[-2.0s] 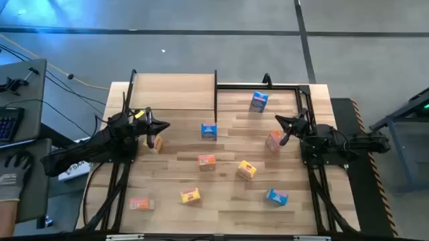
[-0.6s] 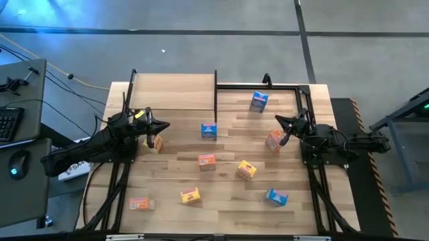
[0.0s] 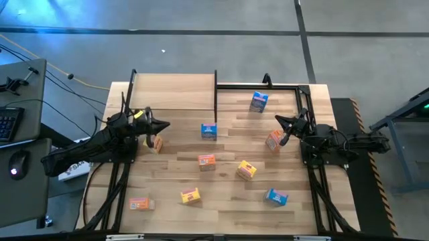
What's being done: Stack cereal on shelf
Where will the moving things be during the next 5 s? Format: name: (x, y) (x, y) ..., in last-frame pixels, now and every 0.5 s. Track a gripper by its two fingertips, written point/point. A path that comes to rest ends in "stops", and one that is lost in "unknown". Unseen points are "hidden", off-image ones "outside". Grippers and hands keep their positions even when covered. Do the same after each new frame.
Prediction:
yellow cereal box: (153, 143) (153, 143) (153, 143) (153, 143) (153, 143) (153, 143) (154, 141) (163, 128) (166, 98) (164, 84) (162, 82)
robot's left gripper: (170, 124)/(170, 124) (169, 121)/(169, 122) (171, 119)/(172, 121) (152, 126)/(158, 131) (145, 135)/(154, 139) (145, 137)/(154, 142) (147, 137)/(153, 141) (154, 118)/(157, 123) (164, 86)/(164, 91) (159, 78)/(160, 84) (157, 72)/(160, 82)

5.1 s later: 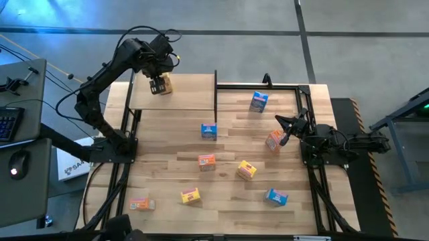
yellow cereal box: (162, 82) (162, 82) (162, 82) (163, 81) (163, 79) (162, 76) (162, 75) (162, 73) stops
robot's left gripper: (157, 72)/(160, 82) (158, 83)/(161, 91) (161, 96)/(161, 96) (161, 89)/(161, 89) (167, 89)/(167, 89) (169, 85)/(169, 85) (163, 84)/(163, 84) (161, 82)/(161, 82) (163, 81)/(163, 81) (165, 80)/(165, 80) (169, 80)/(169, 80)

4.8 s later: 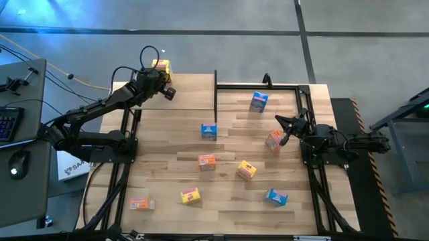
blue cereal box: (259, 102) (259, 102) (259, 102) (259, 102) (259, 102) (259, 102) (259, 102) (259, 102) (259, 102) (257, 99) (248, 92)
robot's left gripper: (166, 79)/(166, 79) (176, 91)/(176, 91) (180, 110)/(180, 110) (181, 118)/(181, 118) stops
robot's right gripper: (275, 116)/(275, 116) (275, 116)/(275, 116) (275, 116)/(275, 116) (275, 116)/(275, 116) (284, 109)/(284, 109) (264, 99)/(266, 97) (256, 95)/(263, 85) (256, 102)/(261, 91) (257, 103)/(261, 95) (258, 104)/(260, 98) (252, 95)/(255, 88)

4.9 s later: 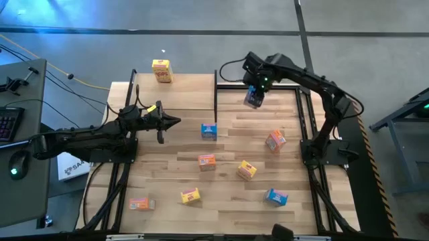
blue cereal box: (254, 96) (222, 73) (213, 80) (206, 85) (204, 83) (200, 82) (194, 81) (188, 80) (184, 80) (181, 77) (179, 75)
robot's left gripper: (181, 120)/(181, 120) (181, 120)/(181, 120) (181, 120)/(181, 121) (181, 121)/(181, 121) (181, 121)/(181, 121) (180, 117)/(181, 117) (179, 114)/(179, 114) (179, 104)/(179, 104) (185, 91)/(185, 91) (185, 86)/(185, 86) (184, 83)/(184, 83)
robot's right gripper: (254, 98)/(256, 92) (229, 75)/(231, 67) (213, 85)/(214, 77) (213, 89)/(215, 81) (209, 86)/(211, 75) (211, 84)/(212, 77) (203, 83)/(203, 82) (196, 83)/(196, 83) (193, 81)/(193, 81) (190, 80)/(190, 80) (190, 80)/(190, 80)

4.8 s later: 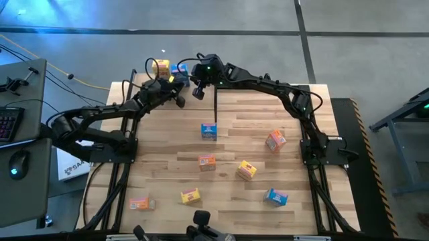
robot's left gripper: (184, 84)/(184, 84) (182, 81)/(182, 81) (181, 80)/(181, 80) (180, 79)/(180, 80) (184, 90)/(184, 90) (182, 103)/(182, 103) stops
robot's right gripper: (190, 80)/(190, 80) (190, 80)/(190, 80) (190, 81)/(190, 81) (190, 83)/(190, 83) (192, 99)/(192, 99) (198, 130)/(198, 130) (207, 162)/(207, 148) (206, 167)/(207, 153) (206, 164)/(207, 157) (199, 142)/(199, 134) (207, 82)/(208, 75)

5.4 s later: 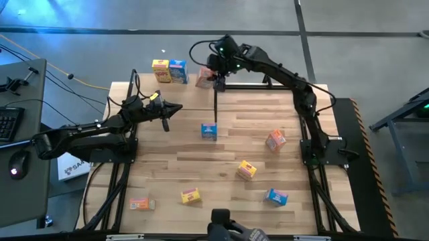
orange cereal box: (206, 78) (204, 78) (202, 78) (200, 77) (197, 75) stops
robot's left gripper: (183, 106)/(183, 106) (183, 107)/(183, 107) (183, 106)/(183, 107) (183, 106)/(183, 106) (182, 104)/(182, 104) (185, 105)/(185, 105) (185, 105)/(185, 105) (185, 107)/(185, 107) (187, 115)/(187, 116) (188, 116)/(188, 122) (188, 117)/(189, 123)
robot's right gripper: (208, 80)/(209, 73) (206, 80)/(207, 71) (207, 76)/(208, 65) (212, 85)/(212, 85) (205, 83)/(205, 83) (205, 77)/(205, 77) (210, 73)/(210, 73) (211, 110)/(211, 110) (216, 142)/(216, 135) (212, 134)/(215, 121) (211, 137)/(213, 125)

